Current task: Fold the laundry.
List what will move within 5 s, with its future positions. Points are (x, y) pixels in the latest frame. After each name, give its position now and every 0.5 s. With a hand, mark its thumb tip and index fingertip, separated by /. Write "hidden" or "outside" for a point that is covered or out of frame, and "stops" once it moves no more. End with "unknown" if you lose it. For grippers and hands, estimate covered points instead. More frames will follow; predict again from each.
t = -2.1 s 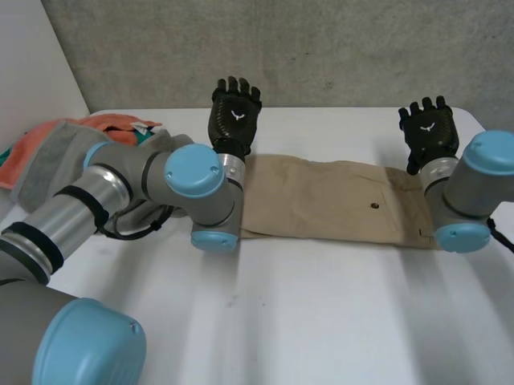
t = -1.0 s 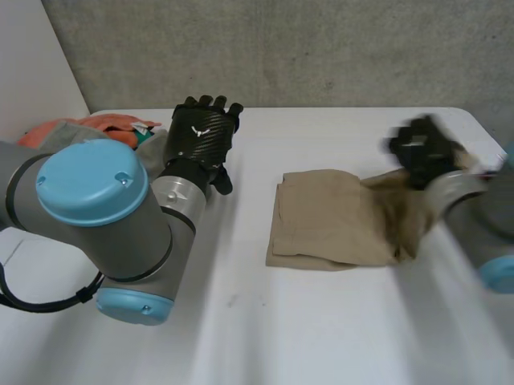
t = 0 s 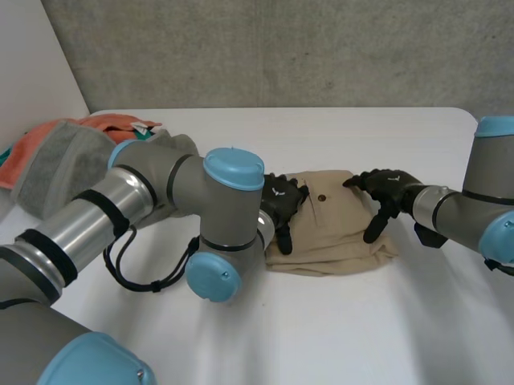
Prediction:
khaki trousers: (325, 225) (324, 224) (322, 224) (326, 213) (417, 185) (484, 167) stops
gray towel: (106, 175) (106, 175) (106, 175) (106, 175) (106, 175) (111, 174) (125, 172) (138, 170) (271, 184) (344, 261) (353, 233)
left robot hand: (287, 251)/(305, 189) (287, 231)/(323, 157) (294, 241)/(345, 155) (303, 232)/(360, 140) (326, 221)/(389, 120) (315, 204)/(374, 108) (250, 176)/(286, 110) (184, 148)/(198, 112) (243, 153)/(264, 96) (263, 253)/(292, 186) (234, 190)/(250, 140)
right robot hand: (368, 239)/(345, 184) (379, 248)/(373, 185) (365, 260)/(357, 200) (366, 221)/(359, 188) outside outside outside (420, 239)/(381, 174) (435, 214)/(403, 142) (414, 225)/(380, 162) (410, 175)/(380, 133)

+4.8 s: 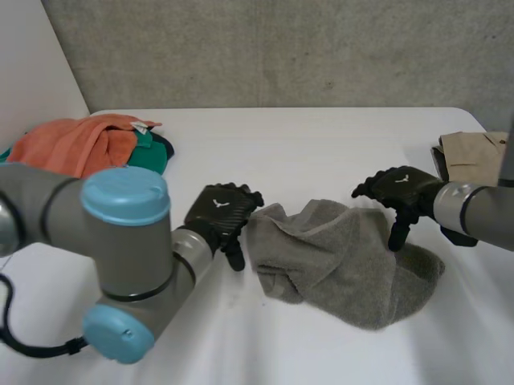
gray towel: (344, 261) (367, 190) (362, 170) (361, 156) (364, 146) (359, 147) (302, 163) (300, 140) (282, 145) (288, 179) (292, 205)
left robot hand: (239, 267)/(261, 202) (227, 75)/(233, 46) (255, 158)/(267, 96) (293, 221)/(305, 193) (323, 224)/(326, 193) (317, 203)/(316, 174) (182, 120)/(192, 87) (196, 82)/(202, 54) (193, 175)/(206, 142) (183, 211)/(202, 172) (172, 229)/(195, 188)
right robot hand: (394, 247)/(354, 195) (434, 67)/(419, 39) (408, 56)/(387, 27) (404, 35)/(390, 12) (402, 23)/(394, 3) (412, 34)/(404, 14) (437, 107)/(420, 78) (411, 91)/(396, 59) (400, 160)/(380, 131) (394, 215)/(372, 187) (390, 260)/(368, 227)

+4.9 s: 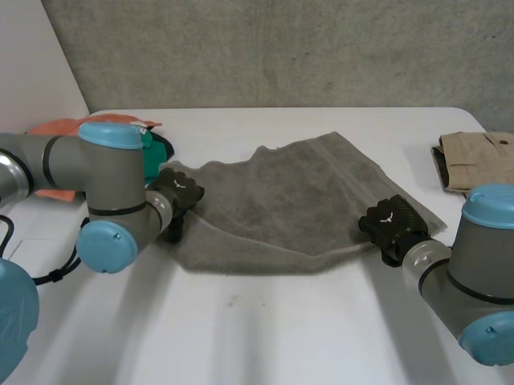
gray towel: (293, 207) (289, 199) (275, 178) (243, 142) (269, 146) (307, 174) (297, 76) (287, 161) (296, 210) (313, 227) (336, 228)
left robot hand: (174, 239)/(199, 197) (162, 188)/(180, 152) (148, 125)/(158, 96) (128, 47)/(135, 22) (81, 90)/(87, 59) (125, 107)/(131, 79) (123, 51)/(123, 28) (134, 195)/(145, 166) (151, 215)/(162, 188) (162, 203)/(171, 172) (164, 208)/(176, 161)
right robot hand: (389, 260)/(365, 231) (397, 262)/(377, 213) (374, 263)/(359, 195) (404, 226)/(398, 192) outside (475, 108)/(460, 83) (477, 57)/(469, 29) (445, 186)/(427, 159) (440, 208)/(422, 183) (442, 198)/(426, 174) outside

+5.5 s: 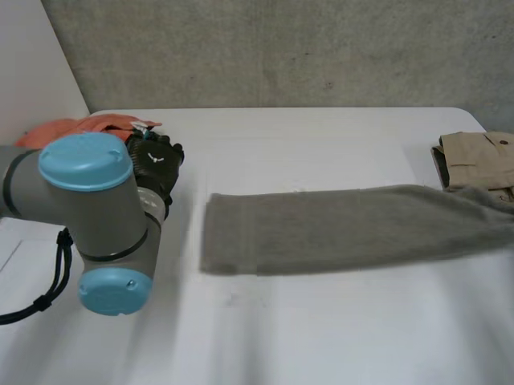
gray towel: (359, 229) (338, 233) (317, 236) (313, 239) (295, 240) (287, 241) (285, 240) (297, 221) (363, 138) (425, 132) (486, 145)
left robot hand: (166, 213)/(181, 150) (183, 215)/(200, 146) (201, 218)/(219, 142) (217, 231)/(235, 156) (255, 248)/(269, 178) (268, 234)/(290, 160) (269, 210)/(305, 128) (282, 215)/(323, 128) (291, 180)/(334, 85) (307, 180)/(354, 81) (324, 190)/(376, 86)
right robot hand: outside outside (398, 265)/(375, 233) (377, 236)/(357, 196) (341, 244)/(323, 186) (319, 264)/(294, 196) (307, 284)/(274, 217) (314, 254)/(290, 211) (378, 139)/(361, 102) outside outside

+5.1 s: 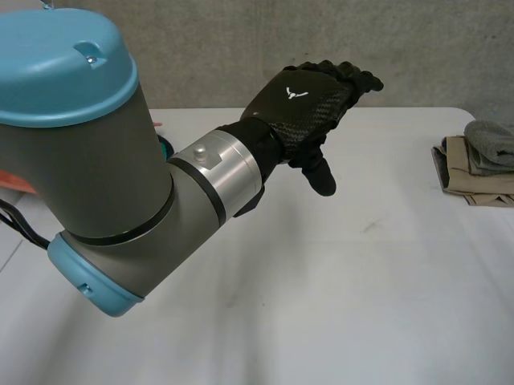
orange towel: (72, 155) (72, 155) (76, 155) (96, 128) (261, 164) (240, 195) (218, 226) (218, 225) (229, 218) (277, 235) (313, 163)
left robot hand: (328, 192)/(380, 87) (234, 87)/(237, 0) (85, 159)/(92, 114) (96, 58)/(103, 24) (276, 56)/(286, 29) (211, 126)/(224, 79) (145, 195)/(163, 128) (85, 201)/(111, 151) (100, 195)/(117, 170) (114, 201)/(125, 174) (122, 205)/(130, 176)
right robot hand: outside outside (424, 224)/(402, 161) (430, 221)/(410, 158) (428, 213)/(417, 151) (385, 236)/(357, 176) (341, 259)/(296, 202) (309, 261)/(278, 225) (352, 243)/(328, 210) (446, 230)/(415, 198) (502, 223)/(467, 191)

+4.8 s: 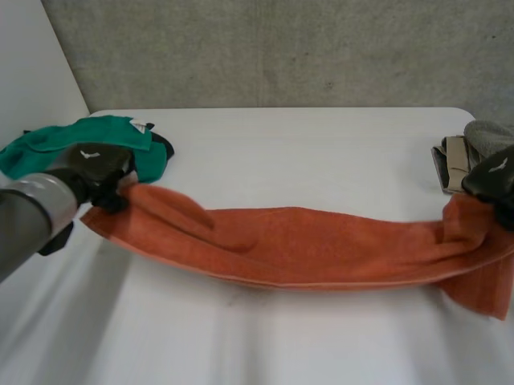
orange towel: (305, 245) (325, 40) (290, 129) (283, 196) (282, 196) (283, 196) (289, 152) (297, 96) (305, 40) (281, 133) (279, 206)
left robot hand: (122, 205)/(130, 176) outside (133, 147)/(134, 110) (137, 227)/(153, 175) (131, 232)/(153, 182) (134, 232)/(152, 194) outside outside outside (105, 151)/(108, 124) (112, 247)/(121, 221)
right robot hand: (502, 223)/(467, 191) outside (457, 158)/(446, 112) (457, 230)/(429, 183) (466, 227)/(432, 189) (452, 218)/(423, 189) outside outside outside (454, 149)/(437, 120) (450, 234)/(426, 206)

